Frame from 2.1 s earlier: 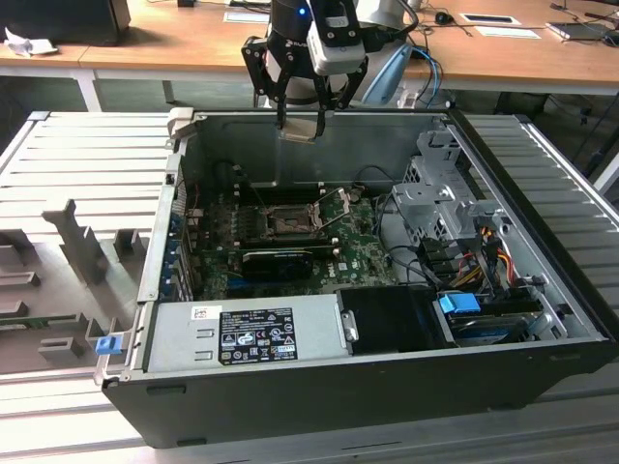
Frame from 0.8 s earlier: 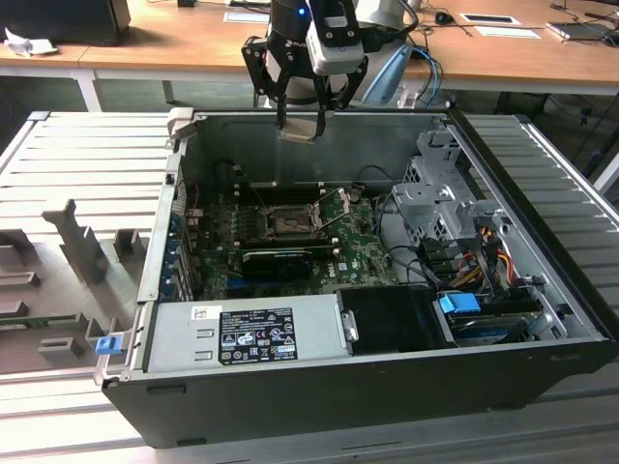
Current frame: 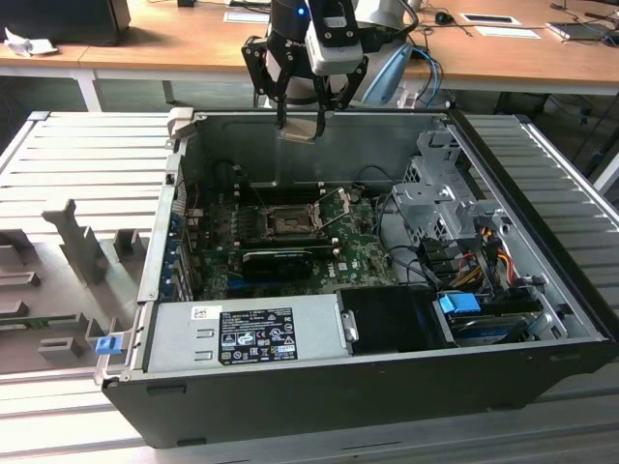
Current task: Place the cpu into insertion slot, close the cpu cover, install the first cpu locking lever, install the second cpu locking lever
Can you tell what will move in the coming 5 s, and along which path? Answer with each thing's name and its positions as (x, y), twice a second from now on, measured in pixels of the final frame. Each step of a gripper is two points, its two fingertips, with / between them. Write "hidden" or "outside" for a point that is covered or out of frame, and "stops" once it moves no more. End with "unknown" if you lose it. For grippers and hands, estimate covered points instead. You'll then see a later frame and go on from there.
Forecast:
silver CPU chip: (300, 130) (300, 130) (300, 130) (300, 130) (300, 130) (300, 130) (300, 132) (301, 134) (303, 136) (303, 141) (302, 147)
gripper: (319, 143)/(285, 137) (319, 143)/(285, 137) (319, 143)/(285, 137) (319, 143)/(286, 137) (319, 143)/(286, 137) (320, 144)/(286, 137) (320, 146)/(288, 137) (321, 149)/(290, 139) (321, 153)/(292, 141) (321, 159)/(294, 145) (319, 166)/(293, 152)

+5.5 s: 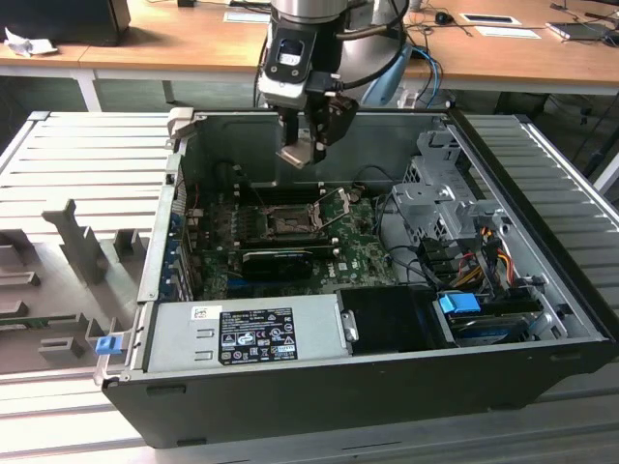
silver CPU chip: (301, 153) (301, 159) (301, 164) (300, 168) (300, 171) (300, 175) (300, 177) (301, 179) (300, 184) (297, 191) (296, 195)
gripper: (318, 173)/(295, 157) (317, 179)/(295, 162) (316, 186)/(297, 168) (315, 191)/(299, 171) (315, 193)/(301, 173) (313, 198)/(303, 177) (313, 200)/(305, 179) (312, 203)/(306, 181) (311, 207)/(306, 186) (307, 214)/(303, 192) (306, 221)/(302, 200)

